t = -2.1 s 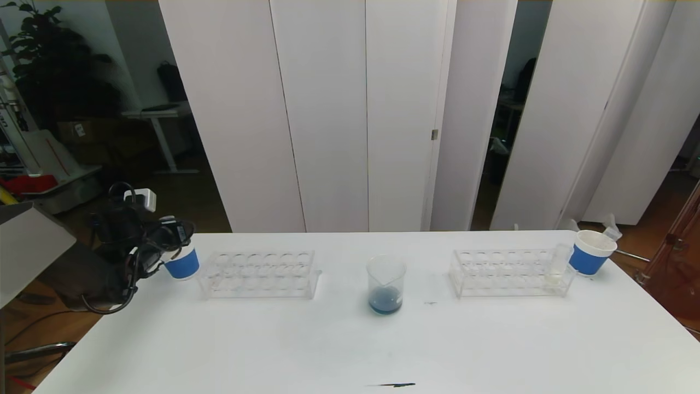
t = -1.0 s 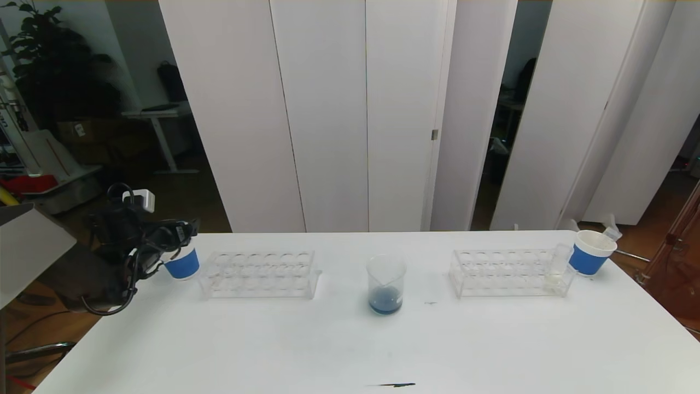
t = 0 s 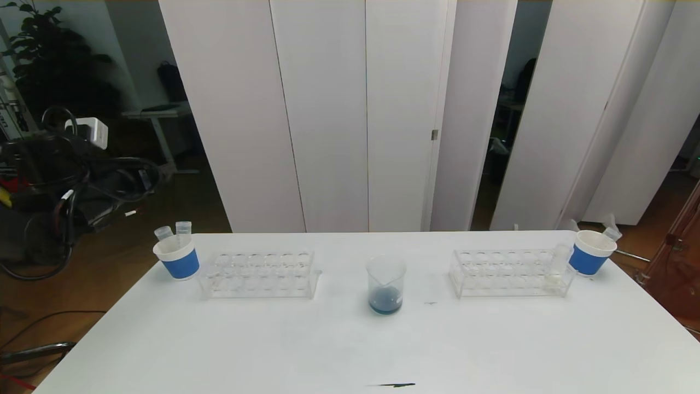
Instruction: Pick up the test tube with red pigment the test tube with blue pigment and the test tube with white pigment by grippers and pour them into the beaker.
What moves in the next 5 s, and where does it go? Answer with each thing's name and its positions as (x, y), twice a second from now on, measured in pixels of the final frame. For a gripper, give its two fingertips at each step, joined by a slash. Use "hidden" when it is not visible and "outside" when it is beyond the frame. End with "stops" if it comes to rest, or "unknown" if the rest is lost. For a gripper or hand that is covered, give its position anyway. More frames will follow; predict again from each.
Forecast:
robot's left gripper: (114, 171)/(171, 166) (86, 140)/(157, 135) (46, 137)/(131, 133) outside/(94, 192) outside/(77, 274) outside/(72, 379) outside outside outside stops

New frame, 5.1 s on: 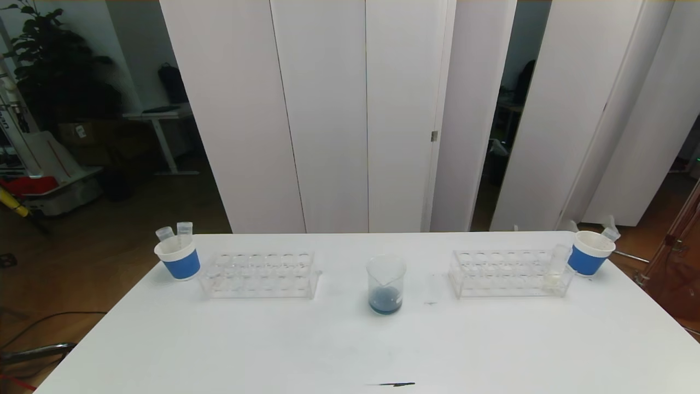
robot's right gripper: outside outside outside outside outside outside outside (665, 215)/outside (616, 244)/(677, 254) (586, 259)/(638, 266) (556, 260)/(603, 263)

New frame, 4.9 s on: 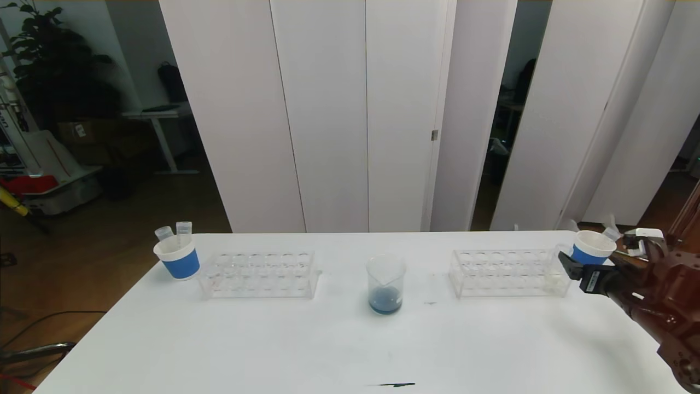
test tube with white pigment: (557, 269) (557, 269) (557, 269) (557, 269) (557, 269) (557, 269) (556, 269) (557, 265) (558, 262) (563, 240) (571, 214)
robot's right gripper: (560, 259)/(609, 263) (545, 254)/(591, 256) (539, 257)/(585, 258) (531, 259)/(576, 259) (528, 257)/(573, 257) (530, 256)/(571, 256) (544, 255)/(558, 255) (544, 255)/(557, 255) (546, 247)/(560, 247) (554, 227)/(569, 227) (561, 203)/(576, 203)

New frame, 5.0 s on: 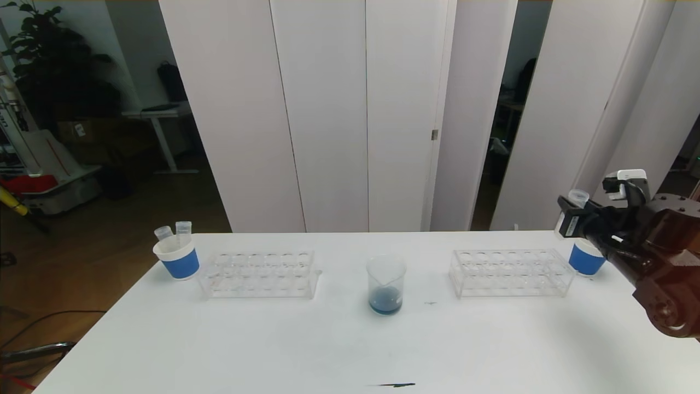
test tube with white pigment: (571, 214) (541, 186) (512, 157) (478, 135) (433, 147) (414, 172) (399, 196) (394, 210) (394, 219) (395, 224) (396, 228)
robot's right gripper: (561, 203)/(576, 203) (548, 170)/(563, 169) (520, 135)/(532, 132) (462, 122)/(471, 116) (419, 145)/(425, 133) (400, 173)/(403, 161) (388, 200)/(390, 187) (381, 219)/(382, 205) (388, 226)/(389, 212) (388, 232)/(389, 217) (390, 236)/(390, 222)

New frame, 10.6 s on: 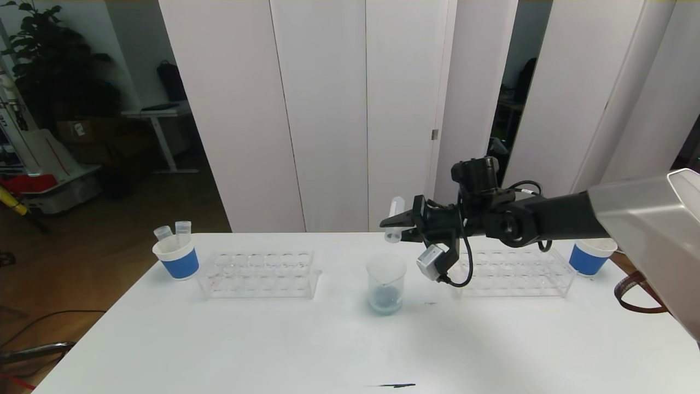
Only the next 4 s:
test tube with white pigment: (395, 219) (397, 218) (390, 217) (392, 187) (404, 156) (440, 123) (491, 120) (568, 136) (633, 158)
robot's right gripper: (390, 235)/(384, 225) (390, 236)/(385, 225) (380, 231)/(376, 217) (386, 196)/(385, 181) (393, 162)/(397, 146) (423, 116)/(436, 105) (479, 108)/(495, 103) (556, 124)/(575, 123) (630, 144)/(651, 146)

